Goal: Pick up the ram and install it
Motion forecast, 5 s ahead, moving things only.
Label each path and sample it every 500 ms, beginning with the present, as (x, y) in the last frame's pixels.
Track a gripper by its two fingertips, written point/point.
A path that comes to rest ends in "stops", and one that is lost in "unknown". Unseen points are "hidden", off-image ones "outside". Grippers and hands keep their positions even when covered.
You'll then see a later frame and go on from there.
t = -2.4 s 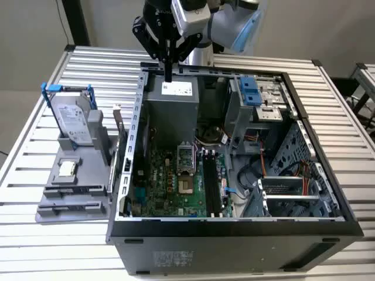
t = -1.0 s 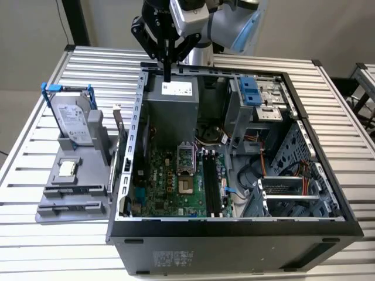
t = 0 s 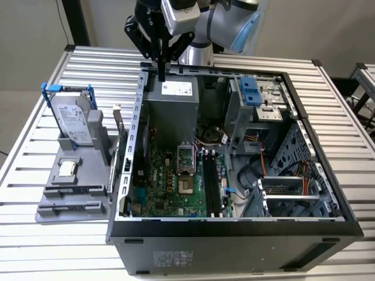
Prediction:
gripper: (113, 87)/(113, 87) (110, 88)/(110, 88) (106, 88)/(106, 88) (103, 89)/(103, 89) (100, 89)/(100, 89) (97, 90)/(97, 90) (92, 91)/(92, 91) (87, 92)/(87, 92) (82, 93)/(82, 93) (77, 94)/(77, 94) (71, 95)/(71, 95)

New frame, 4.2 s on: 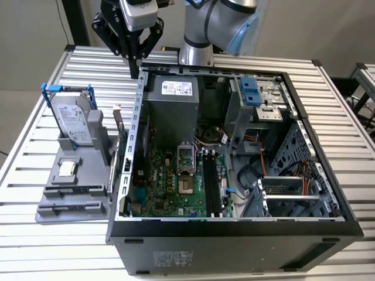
gripper: (80, 93)/(80, 93) (74, 94)/(74, 94) (68, 96)/(68, 96) (62, 97)/(62, 97) (55, 99)/(55, 99) (49, 100)/(49, 100) (42, 101)/(42, 101) (35, 103)/(35, 103) (28, 104)/(28, 104) (22, 106)/(22, 106) (15, 107)/(15, 107)

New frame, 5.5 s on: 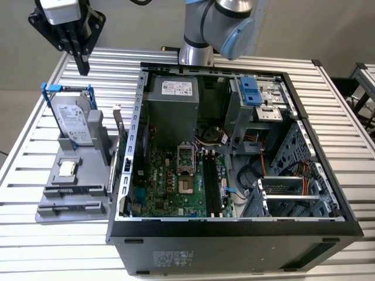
gripper: (7, 109)/(7, 109) (1, 110)/(1, 110) outside outside outside outside outside outside outside stops

